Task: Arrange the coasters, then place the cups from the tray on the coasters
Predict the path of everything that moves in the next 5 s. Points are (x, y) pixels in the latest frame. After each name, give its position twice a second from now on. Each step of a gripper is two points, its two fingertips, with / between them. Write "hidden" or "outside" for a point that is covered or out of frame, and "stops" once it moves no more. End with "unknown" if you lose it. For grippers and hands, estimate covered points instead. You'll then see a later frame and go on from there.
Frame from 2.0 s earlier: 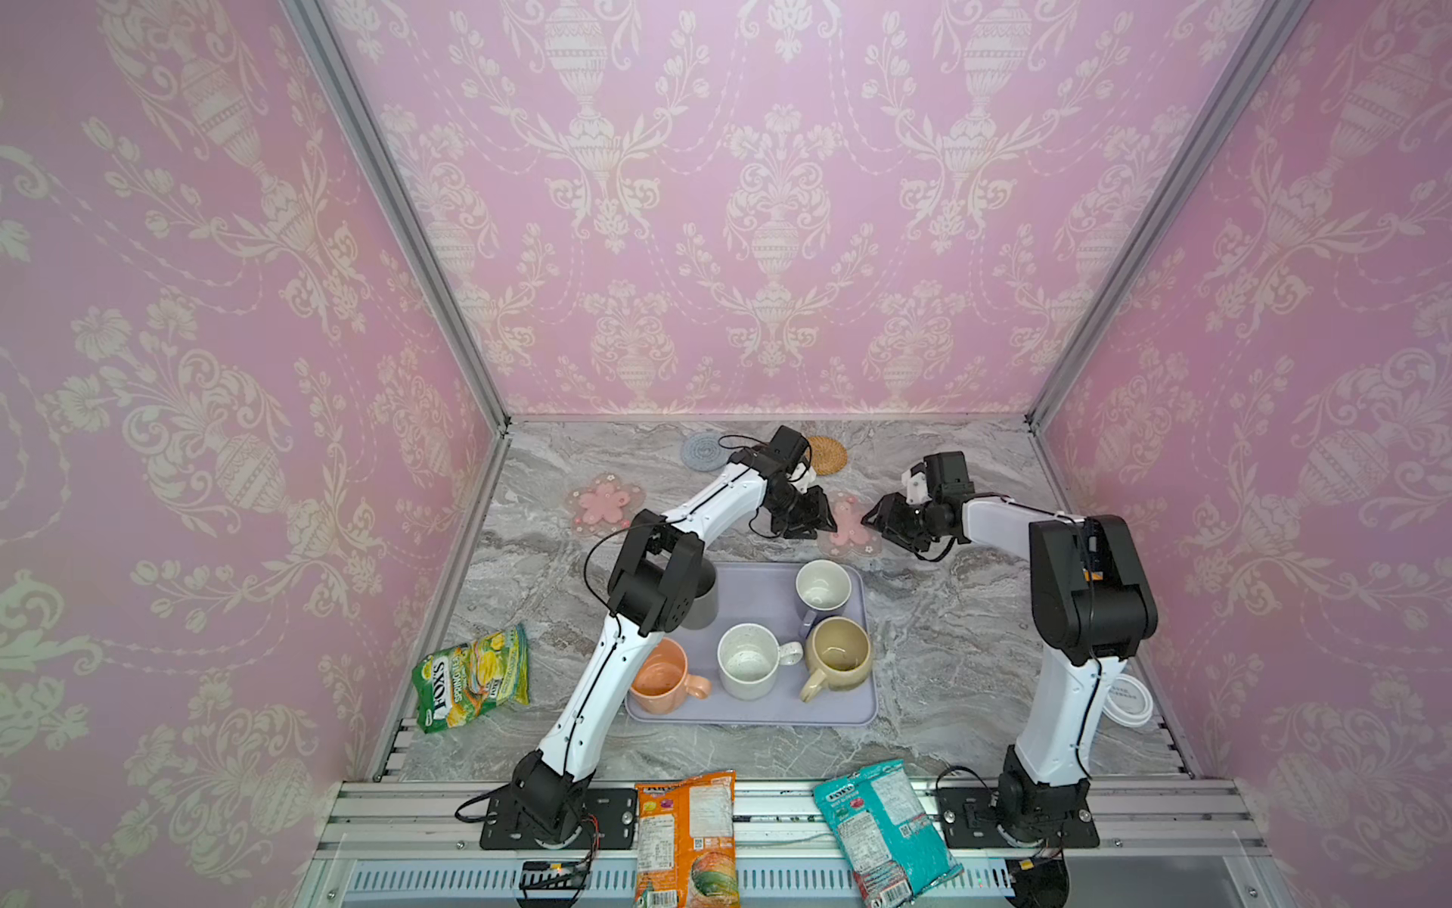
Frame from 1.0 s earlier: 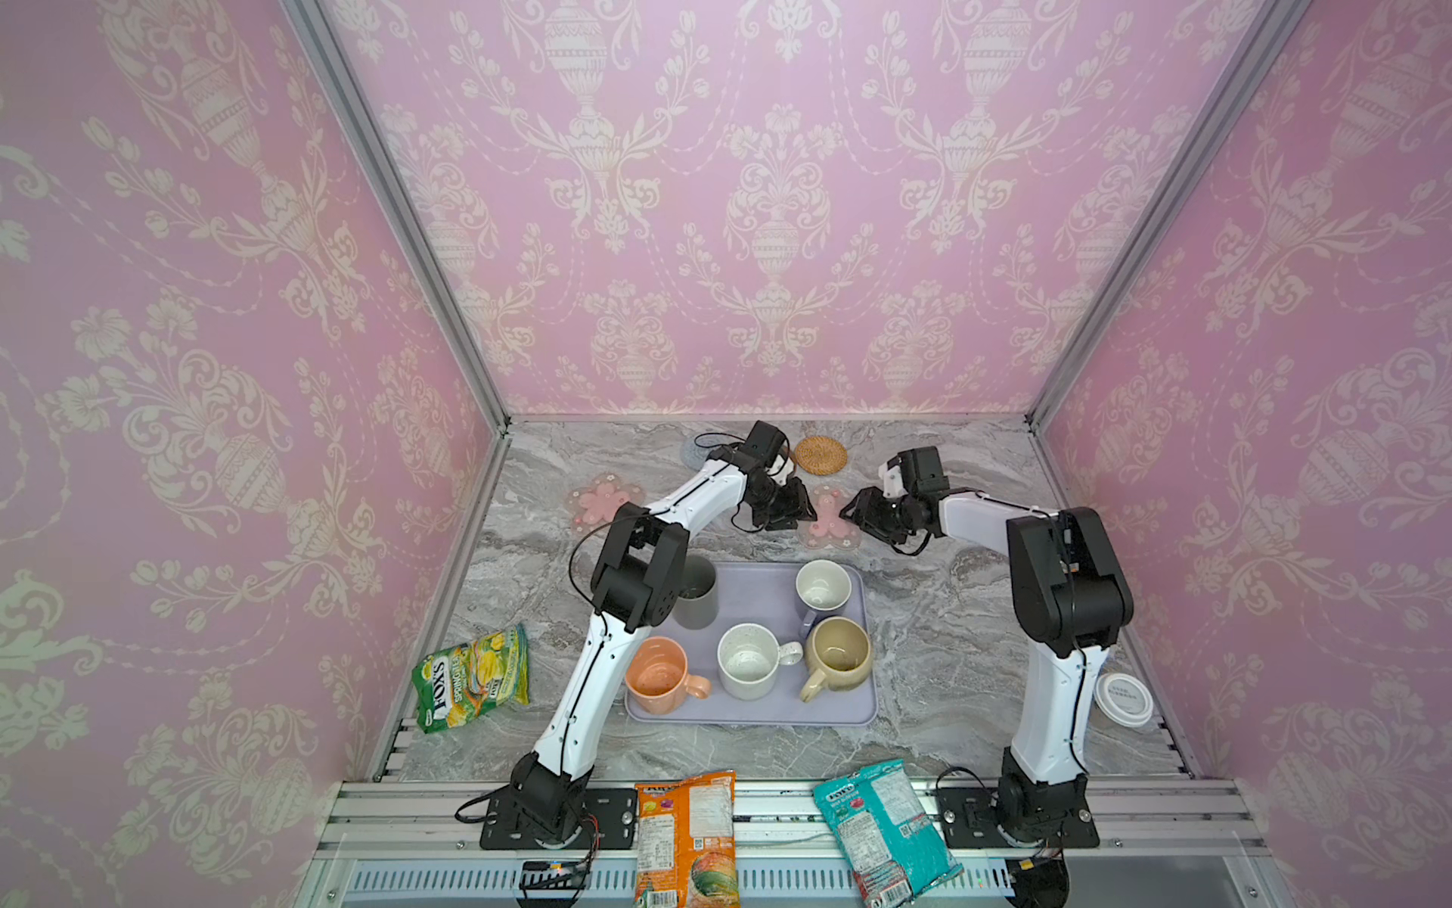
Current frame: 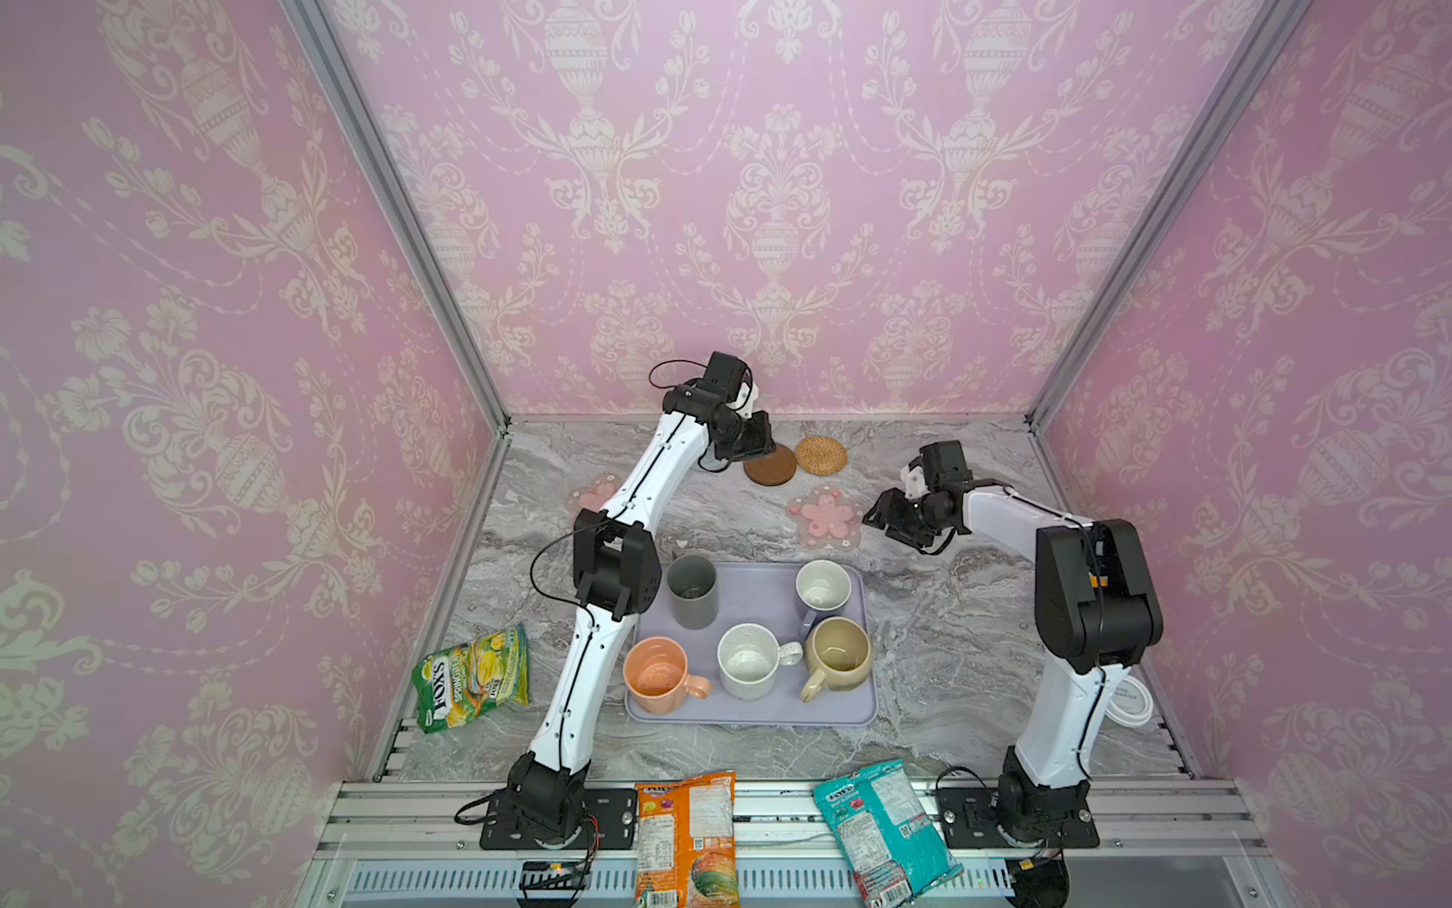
robot's left gripper: (763, 451)/(773, 449) (761, 466)/(766, 465) (767, 467)/(772, 465) (765, 467)/(771, 465) (758, 475)/(764, 472) (763, 462)/(769, 459) (766, 466)/(772, 462) (757, 476)/(764, 471) (757, 482)/(764, 478) (761, 488)/(769, 484) (767, 456)/(777, 450)

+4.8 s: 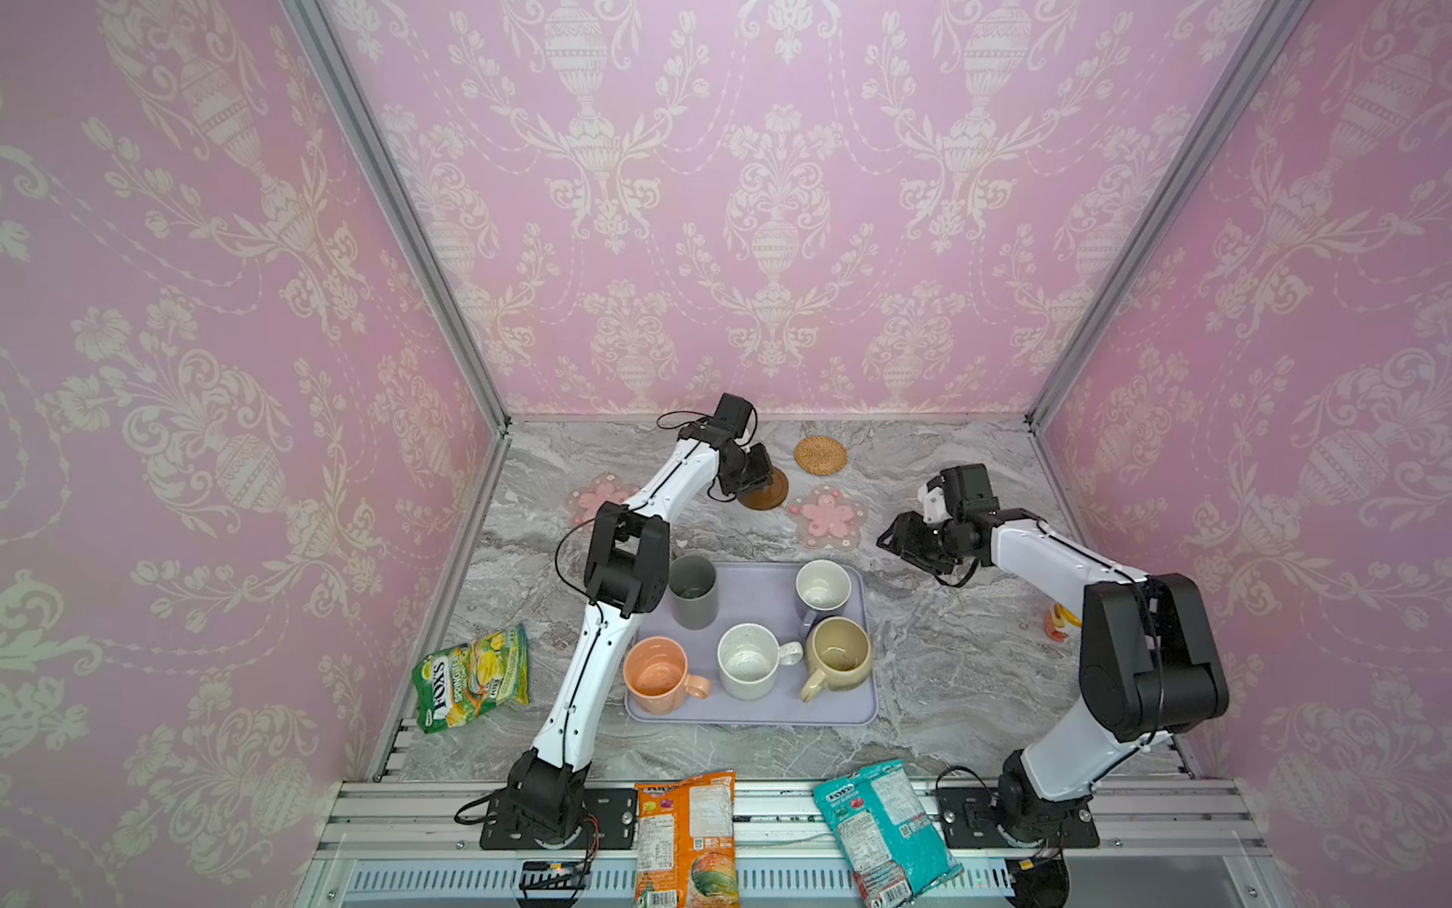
pink flower coaster: (603, 504) (603, 504) (603, 504) (603, 504) (609, 504) (616, 504) (624, 504) (634, 505) (645, 506) (658, 507) (683, 510)
robot's left gripper: (760, 484)/(770, 479) (743, 445)/(756, 439) (617, 490)/(633, 480) (556, 499)/(571, 484) (552, 513)/(566, 496) (559, 501)/(571, 484) (586, 504)/(598, 489) (601, 502)/(614, 487) (608, 495)/(623, 481) (613, 496)/(627, 484) (648, 499)/(663, 488)
robot's right gripper: (878, 542)/(901, 555) (877, 541)/(900, 553) (825, 482)/(849, 490) (711, 478)/(735, 483) (677, 498)/(698, 508) (674, 491)/(696, 501) (687, 509)/(709, 518) (690, 501)/(712, 510) stops

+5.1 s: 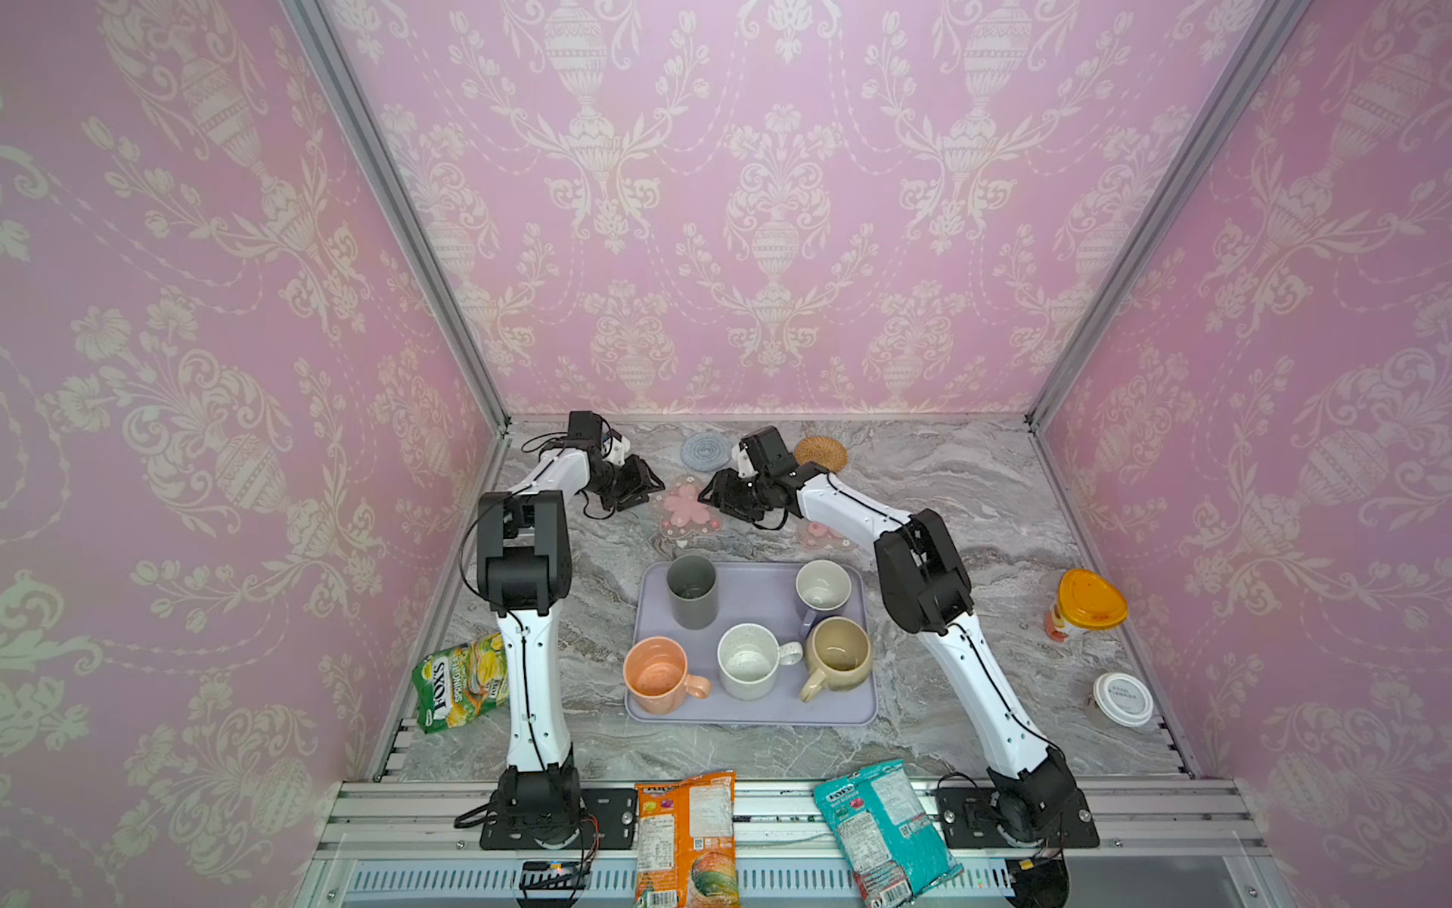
robot's left gripper: (649, 500)/(664, 489) (649, 501)/(664, 489) (650, 502)/(665, 490) (656, 499)/(670, 487) (657, 498)/(672, 486) (656, 500)/(671, 487) (654, 498)/(669, 485) (652, 498)/(667, 485) (625, 488)/(642, 473) (627, 541)/(644, 525) (636, 535)/(653, 521)
robot's right gripper: (699, 498)/(719, 508) (702, 502)/(722, 512) (705, 509)/(725, 520) (706, 515)/(726, 526) (707, 516)/(727, 528) (707, 514)/(727, 525) (705, 510)/(724, 522) (704, 510)/(725, 521) (731, 498)/(753, 508) (785, 493)/(811, 498) (866, 529)/(898, 535)

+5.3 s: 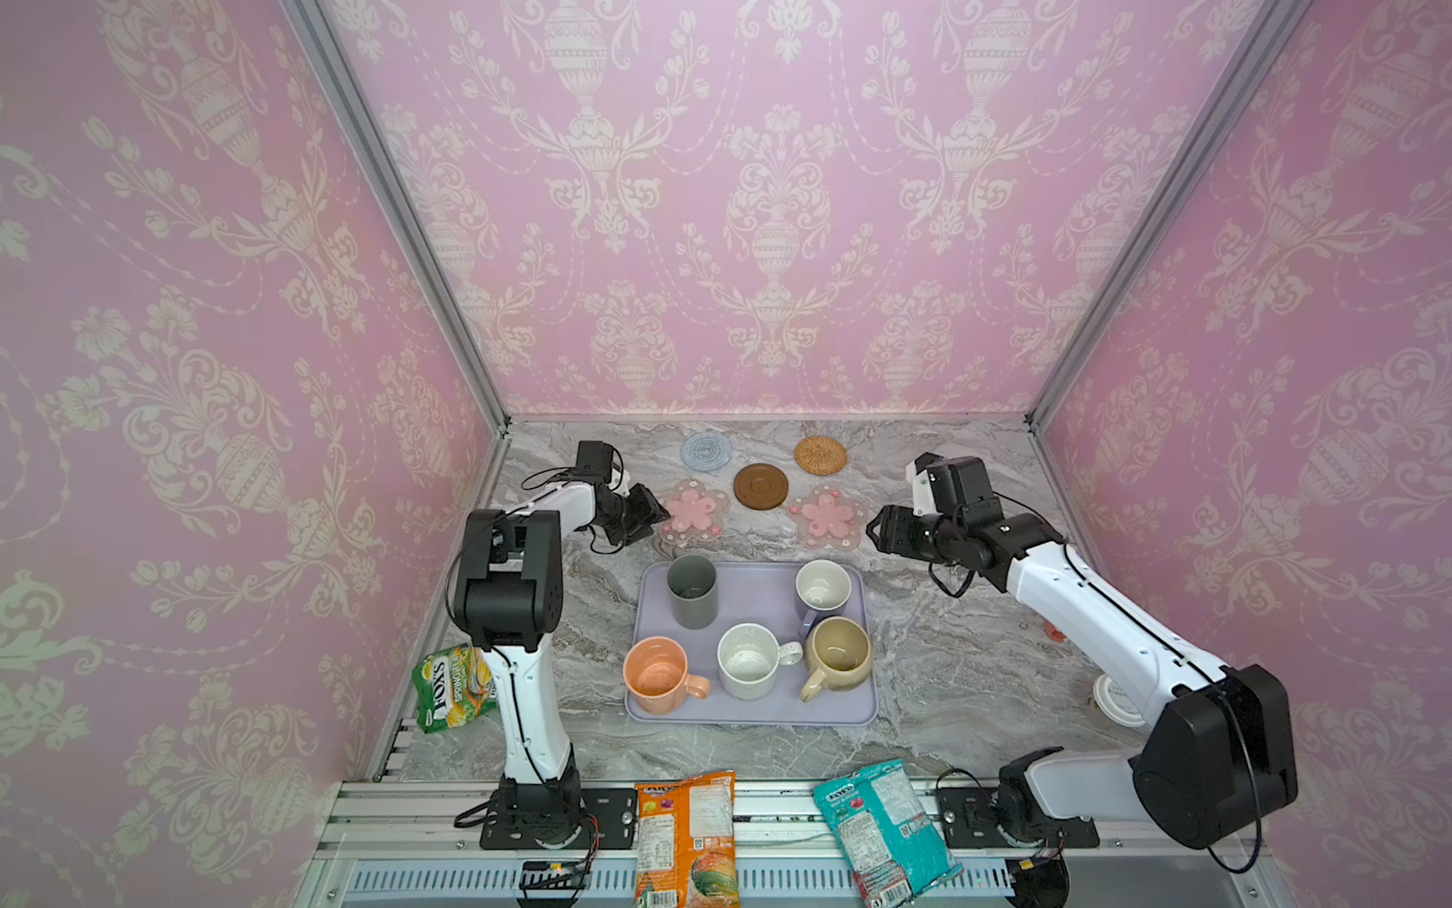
robot's left gripper: (652, 530)/(669, 516) (667, 522)/(683, 508) (663, 520)/(680, 508) (666, 519)/(685, 507) (722, 469)/(739, 463) (770, 481)/(774, 479) (763, 489)/(765, 489) (763, 485)/(767, 484) (771, 476)/(775, 474) (768, 473)/(773, 470) (756, 473)/(763, 469)
robot's right gripper: (868, 529)/(899, 535) (870, 535)/(902, 542) (872, 540)/(904, 546) (855, 543)/(884, 550) (832, 511)/(857, 518) (825, 506)/(848, 513) (826, 506)/(850, 512) (828, 508)/(852, 515) (833, 509)/(857, 517) (836, 510)/(859, 518) (837, 520)/(861, 528)

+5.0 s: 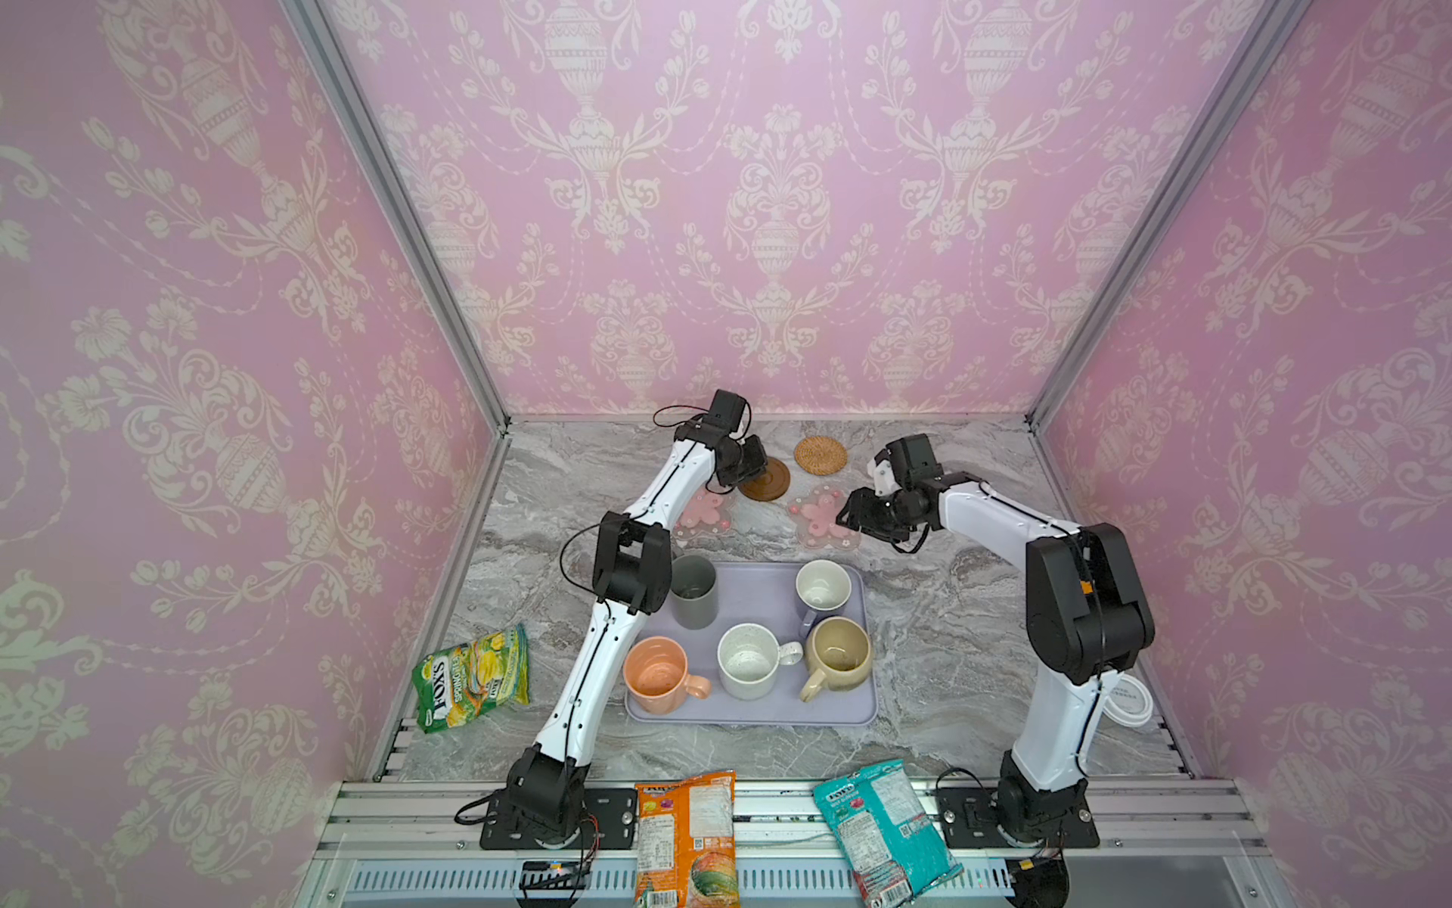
robot's left gripper: (756, 473)/(763, 469) (770, 442)/(782, 436) (711, 455)/(734, 452) (632, 528)/(659, 524) (606, 600)/(633, 594) (604, 604)/(630, 598) (597, 607)/(624, 601) (590, 617)/(617, 609) (586, 628)/(612, 620) stops
robot's right gripper: (837, 520)/(861, 528) (840, 512)/(864, 520) (868, 508)/(896, 515) (888, 546)/(919, 548) (882, 601)/(914, 598) (841, 612)/(868, 602) (798, 664)/(812, 639) (797, 667)/(808, 640) (790, 671)/(799, 645) (783, 687)/(790, 661) (776, 695)/(784, 669)

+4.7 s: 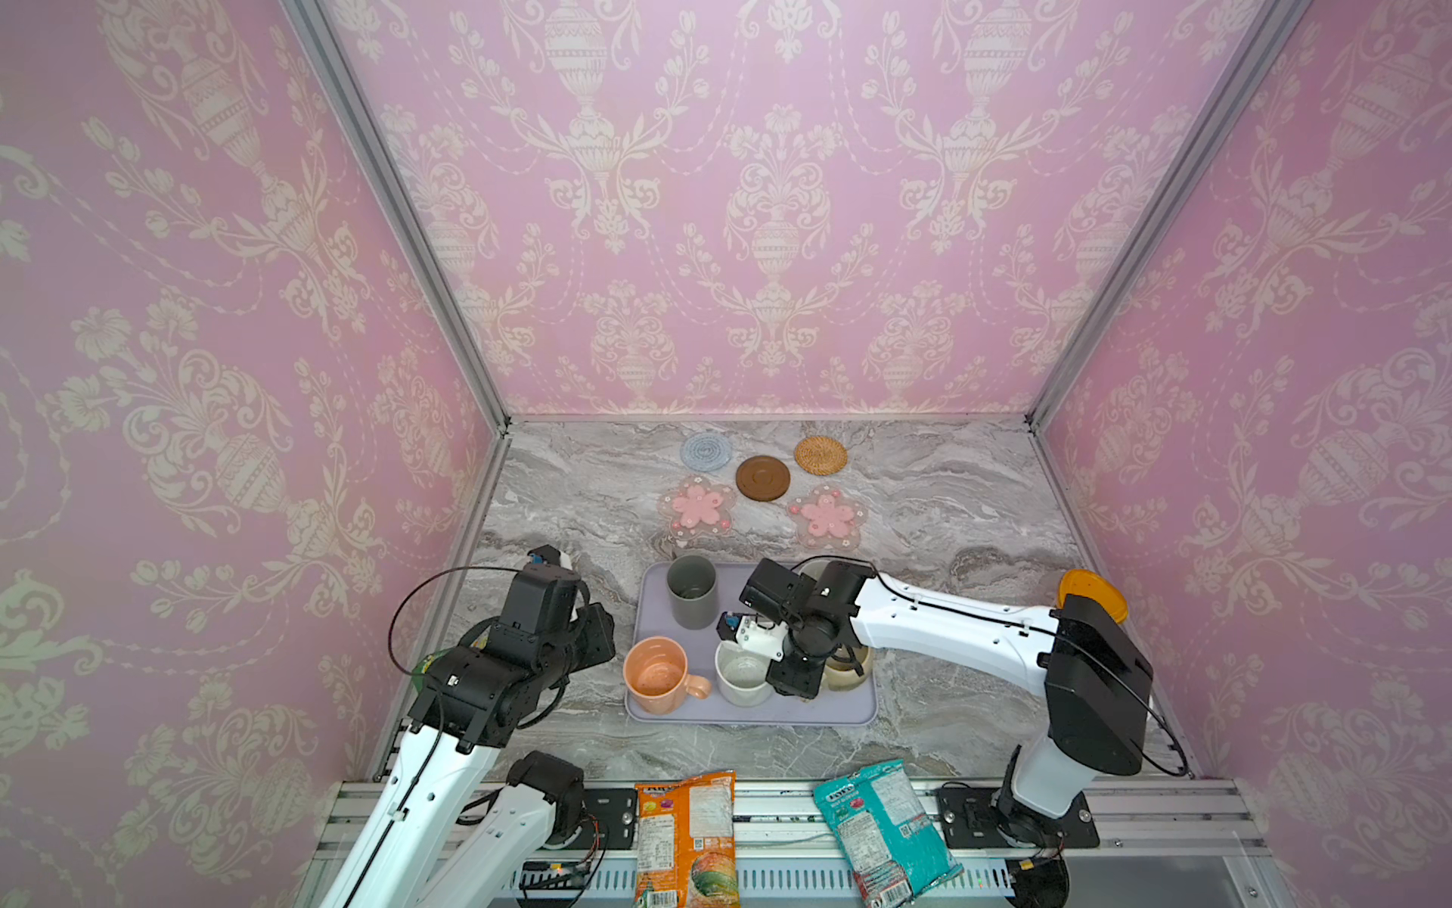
white mug: (746, 670) (744, 670) (744, 670) (746, 666) (754, 654) (763, 637) (768, 615) (772, 577) (780, 526) (780, 482) (767, 461)
robot's right gripper: (780, 693)/(787, 666) (774, 693)/(780, 671) (776, 695)/(780, 683) (775, 692)/(779, 682) (780, 679)/(785, 670) (790, 662)/(796, 654) (796, 642)/(802, 634) (794, 605)/(801, 598) (799, 547)/(808, 542) (793, 513)/(802, 509) (775, 488)/(784, 486)

